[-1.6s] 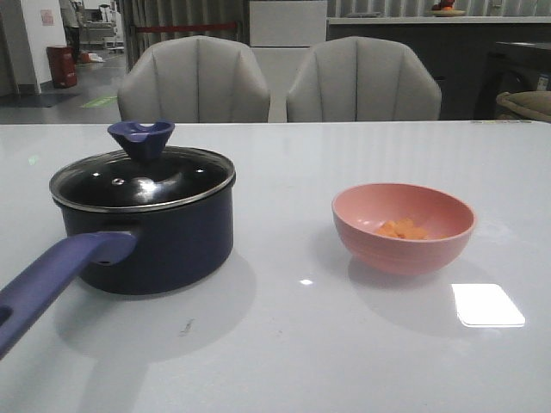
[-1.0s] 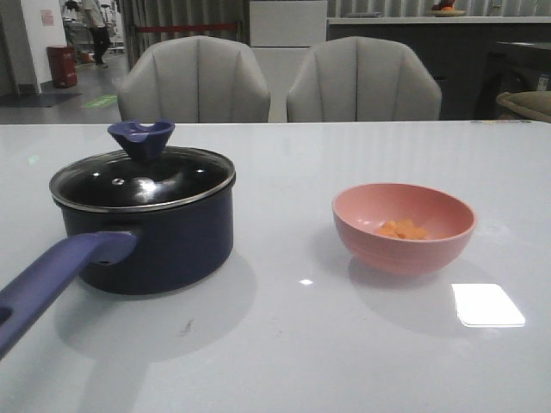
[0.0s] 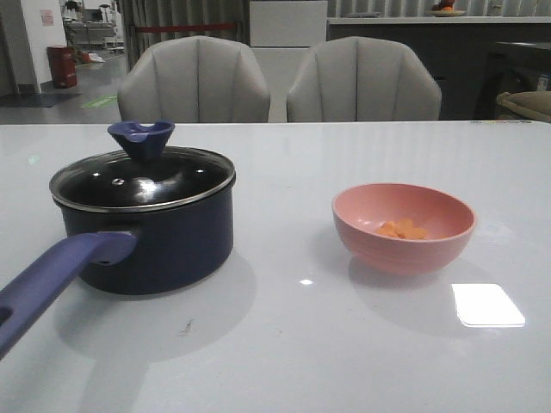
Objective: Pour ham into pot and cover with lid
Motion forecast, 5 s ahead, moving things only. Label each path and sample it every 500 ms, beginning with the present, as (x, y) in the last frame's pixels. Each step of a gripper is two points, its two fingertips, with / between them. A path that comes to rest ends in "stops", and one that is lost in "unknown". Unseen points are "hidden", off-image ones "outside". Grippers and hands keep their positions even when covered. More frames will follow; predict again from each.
glass lid with blue knob: (142, 172) (142, 172) (142, 172) (142, 172) (142, 172) (142, 172) (143, 172) (144, 173) (146, 173) (95, 167) (45, 161)
left gripper: outside outside outside outside outside (70, 75)/(151, 81) (98, 104)/(178, 109) (103, 123)/(182, 126) (108, 142)/(186, 144) outside outside

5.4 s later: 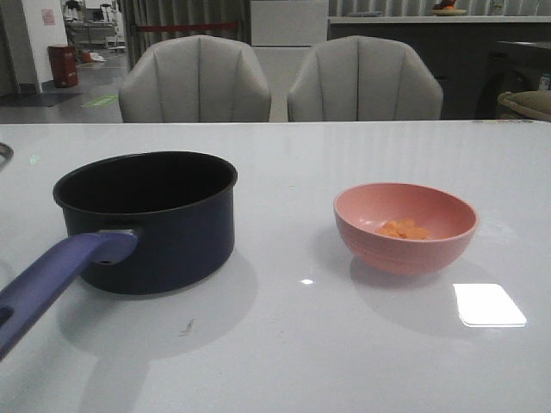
glass lid with blue knob: (4, 156) (7, 209) (9, 250) stops
right gripper: outside outside outside outside outside outside outside outside outside (482, 152)/(532, 154) (445, 215)/(485, 215)

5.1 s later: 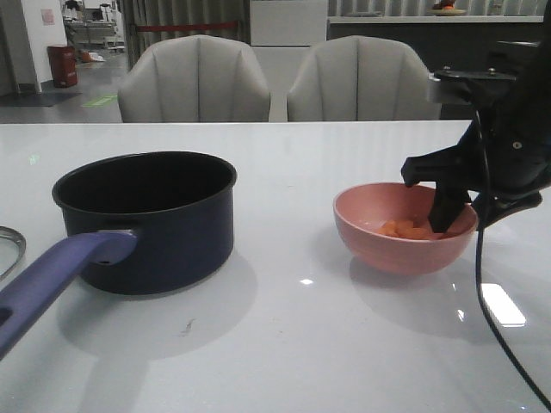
pink bowl: (405, 227) (396, 168) (247, 118) (195, 103) (166, 97) (141, 89) (136, 75) (153, 73) (262, 126) (370, 179) (414, 207)
orange ham slices: (402, 231) (391, 175) (247, 131) (200, 130) (179, 139) (161, 147) hidden hidden hidden hidden hidden
right gripper: (437, 229)/(474, 228) (433, 165)/(456, 165) (289, 109)/(310, 106) (233, 108)/(252, 102) (198, 120)/(215, 112) (168, 124)/(184, 114) (154, 93)/(175, 83) (166, 78)/(191, 68) (283, 127)/(308, 119) (401, 176)/(426, 170) (446, 156)/(476, 152)

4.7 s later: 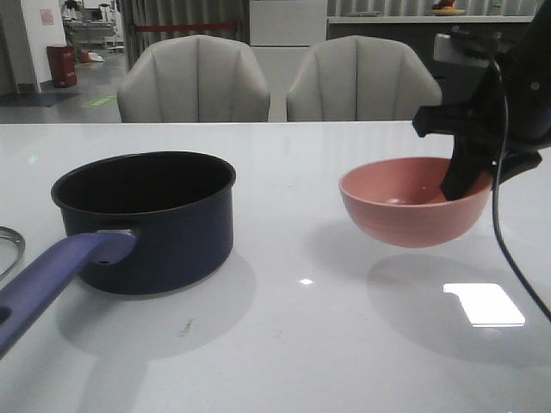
pink bowl: (415, 200) (413, 212) (411, 223) (411, 227) stops
right gripper: (449, 196)/(474, 191) (443, 128)/(478, 125) (437, 60)/(481, 59) outside outside outside outside outside outside outside outside

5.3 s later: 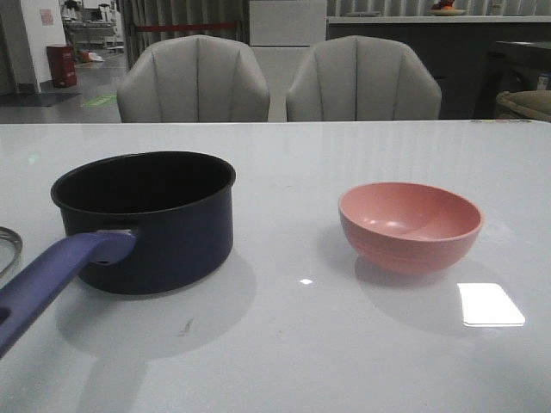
glass lid with blue knob: (8, 250) (9, 208) (49, 134) (116, 143) (134, 151) (139, 155) (140, 170) stops
left gripper: outside outside outside (76, 112)/(143, 112) (96, 120)/(163, 122) (103, 124)/(169, 128) (107, 135)/(173, 140) (116, 128)/(180, 133) (109, 75)/(174, 76) (98, 29)/(166, 26) outside

